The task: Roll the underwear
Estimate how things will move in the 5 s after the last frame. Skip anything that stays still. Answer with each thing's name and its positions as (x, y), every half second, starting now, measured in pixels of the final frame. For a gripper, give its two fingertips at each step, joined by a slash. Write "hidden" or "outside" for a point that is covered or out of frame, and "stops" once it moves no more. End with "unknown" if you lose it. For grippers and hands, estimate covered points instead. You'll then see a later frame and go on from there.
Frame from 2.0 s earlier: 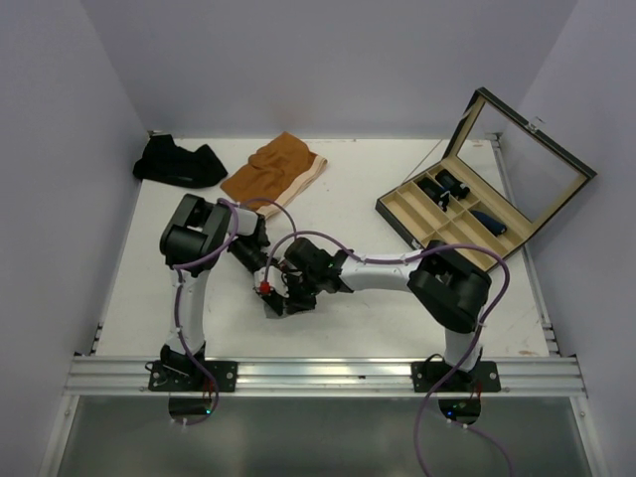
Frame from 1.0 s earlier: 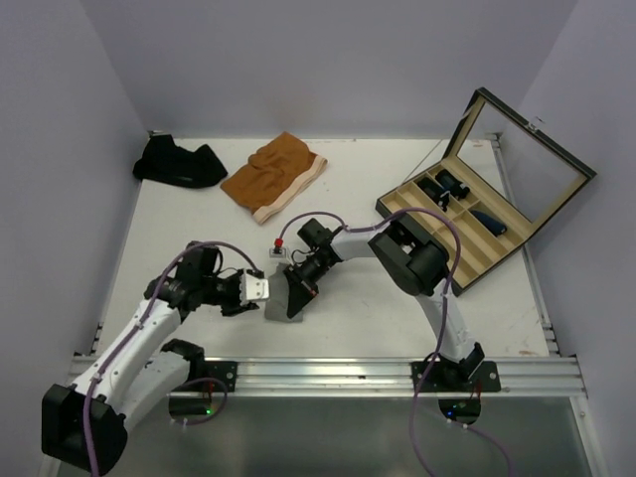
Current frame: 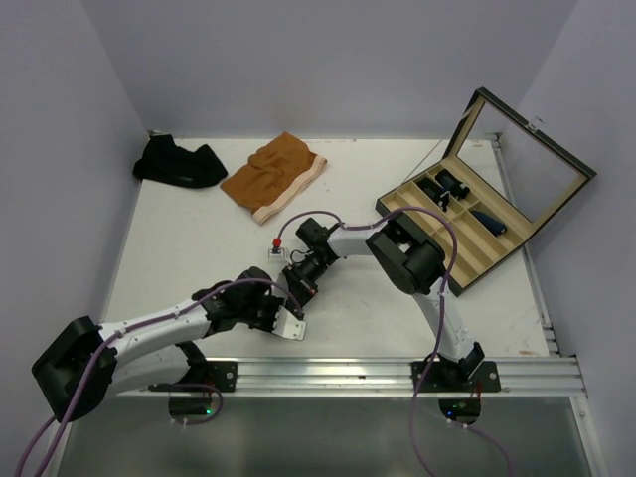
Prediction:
robot's left gripper: (283, 309)/(280, 320) (283, 314)/(283, 315) (292, 311)/(292, 311) (295, 306)/(295, 306) (289, 315)/(289, 315) (287, 315)/(287, 315) (284, 313)/(284, 313) (249, 250)/(253, 260) (271, 302)/(268, 318) (278, 307)/(277, 310) (279, 310)/(279, 310)
robot's right gripper: (290, 315)/(290, 315) (291, 315)/(291, 315) (311, 267)/(319, 261) (329, 237)/(333, 231) (308, 306)/(307, 291) (294, 320)/(291, 305) (290, 314)/(290, 313) (286, 309)/(286, 309) (284, 310)/(284, 310) (286, 311)/(286, 311) (312, 257)/(318, 247)

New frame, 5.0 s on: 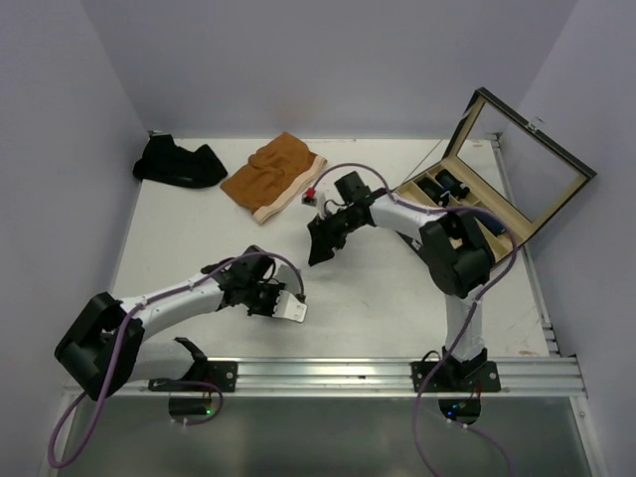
grey underwear: (285, 288) (290, 292) (292, 297) (290, 303) (289, 305) (288, 307) stops
robot's left gripper: (278, 310)/(278, 310) (284, 307)/(284, 307) (291, 314)/(291, 314) (290, 316)/(290, 316) (290, 316)/(290, 317) (289, 319)/(289, 320) (288, 320)/(288, 321) (268, 271)/(270, 285) (203, 173)/(233, 202) (251, 285)/(253, 312) (275, 312)/(271, 329)
robot's right gripper: (308, 264)/(314, 254) (347, 195)/(366, 172) (320, 283)/(320, 267) (299, 325)/(295, 311) (298, 322)/(294, 309) (300, 320)/(296, 307) (298, 320)/(297, 317) (296, 328)/(295, 327) (293, 326)/(293, 325) stops

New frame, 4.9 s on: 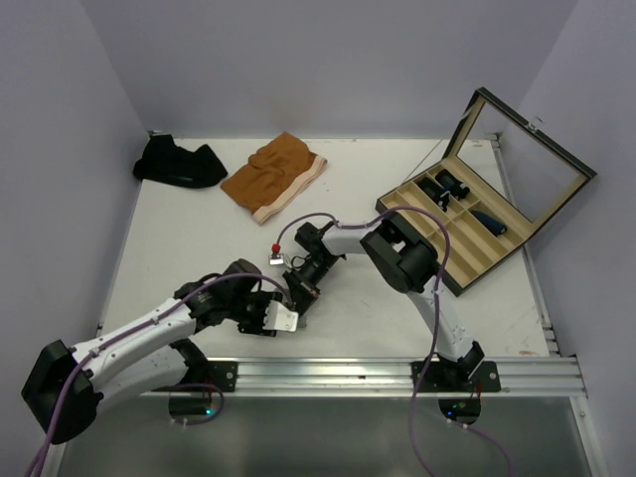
robot's left gripper: (272, 309)/(269, 327) (280, 314)/(278, 327) (284, 322)/(284, 322) (288, 317)/(288, 317) (284, 308)/(284, 308) (283, 307)/(283, 308) (283, 307)/(283, 308) (281, 298)/(282, 300) (249, 238)/(254, 248) (271, 304)/(269, 318) (280, 302)/(278, 313)
robot's right gripper: (294, 321)/(294, 321) (294, 320)/(294, 320) (298, 317)/(301, 317) (323, 269)/(333, 260) (324, 271)/(326, 264) (297, 311)/(294, 294) (291, 309)/(289, 296) (287, 307)/(286, 306) stops

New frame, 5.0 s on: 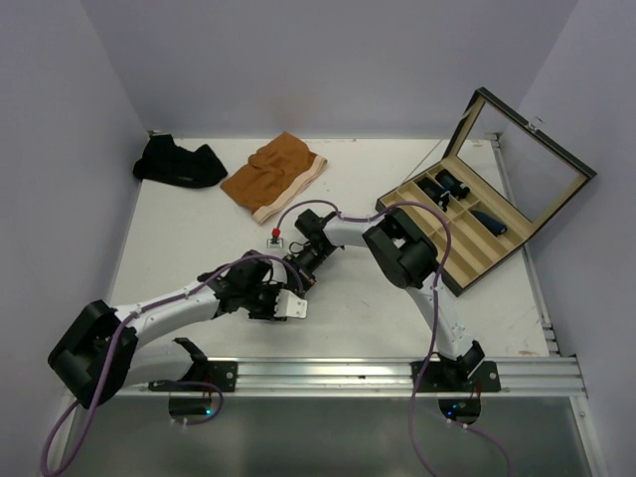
grey underwear: (282, 301) (289, 299) (296, 294) (297, 295) (293, 301) (291, 300) (288, 300) (286, 299) (292, 297) (324, 265) (403, 222)
robot's left gripper: (280, 302)/(278, 314) (288, 306)/(288, 307) (295, 299)/(295, 299) (297, 298)/(297, 298) (293, 303)/(294, 303) (292, 304)/(292, 304) (290, 303)/(290, 303) (285, 301)/(287, 300) (271, 256)/(277, 264) (261, 213)/(275, 233) (270, 204)/(283, 227)
robot's right gripper: (288, 306)/(288, 306) (301, 296)/(304, 295) (330, 261)/(335, 255) (304, 291)/(304, 272) (300, 307)/(297, 287) (299, 314)/(295, 294) (296, 311)/(293, 295) (290, 301)/(290, 300) (294, 309)/(294, 307) (325, 268)/(326, 266) (410, 224)/(412, 222)

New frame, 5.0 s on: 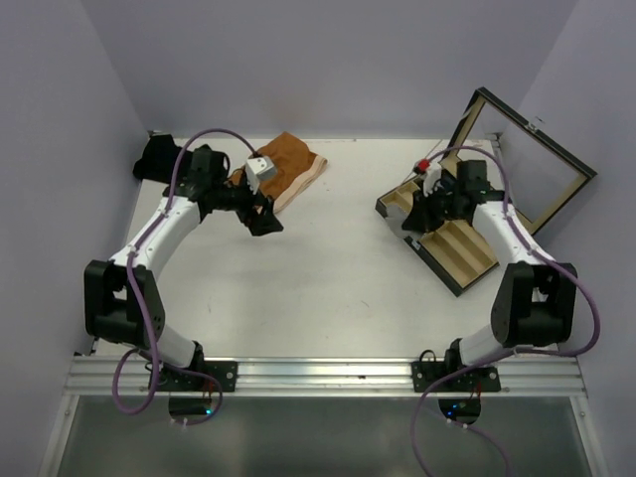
grey underwear: (403, 222) hidden hidden hidden (473, 233) (472, 233) (472, 234) (472, 235) (472, 235) hidden hidden
brown underwear with beige waistband: (275, 176) (275, 176) (275, 176) (275, 176) (275, 176) (275, 176) (275, 176) (275, 176) (275, 176) (284, 222) (289, 251)
robot's left gripper: (270, 205)/(283, 227) (274, 206)/(287, 229) (272, 214)/(286, 235) (271, 219)/(285, 240) (270, 222)/(284, 242) (270, 222)/(284, 243) (269, 217)/(284, 237) (233, 178)/(256, 195) (260, 210)/(267, 220) (254, 265)/(254, 268) (239, 268)/(241, 288)
robot's right gripper: (403, 226)/(405, 224) (493, 205)/(496, 204) (491, 219)/(493, 217) (479, 244)/(481, 241) (469, 240)/(471, 238) (467, 242)/(475, 234) (469, 233)/(486, 218) (397, 214)/(416, 193) (389, 226)/(405, 213) (385, 229)/(397, 219) (346, 252)/(352, 244)

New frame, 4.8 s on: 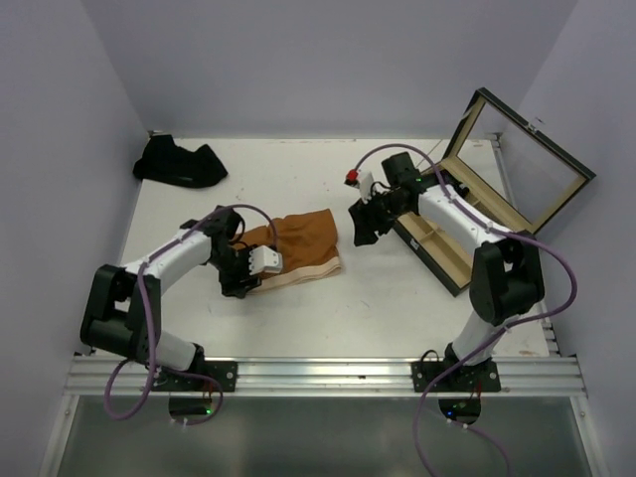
brown underwear with beige waistband: (289, 250) (288, 251) (286, 252) (290, 252) (296, 251) (292, 249) (289, 248) (289, 247) (291, 254) (296, 262) (300, 246)
robot's left gripper: (244, 277)/(244, 296) (235, 265)/(240, 289) (236, 258)/(245, 281) (239, 257)/(248, 269) (242, 247)/(255, 264) (241, 258)/(240, 285) (243, 265)/(231, 290) (240, 278)/(233, 290) (237, 281)/(237, 281) (242, 276)/(242, 276) (257, 222)/(257, 222)
robot's right gripper: (356, 243)/(366, 232) (340, 265)/(352, 256) (332, 262)/(342, 259) (339, 270)/(339, 269) (347, 274)/(354, 275) (349, 270)/(351, 261) (352, 291)/(345, 278) (346, 284)/(338, 275) (338, 273)/(337, 273) (351, 263)/(350, 262) (348, 218)/(348, 217)

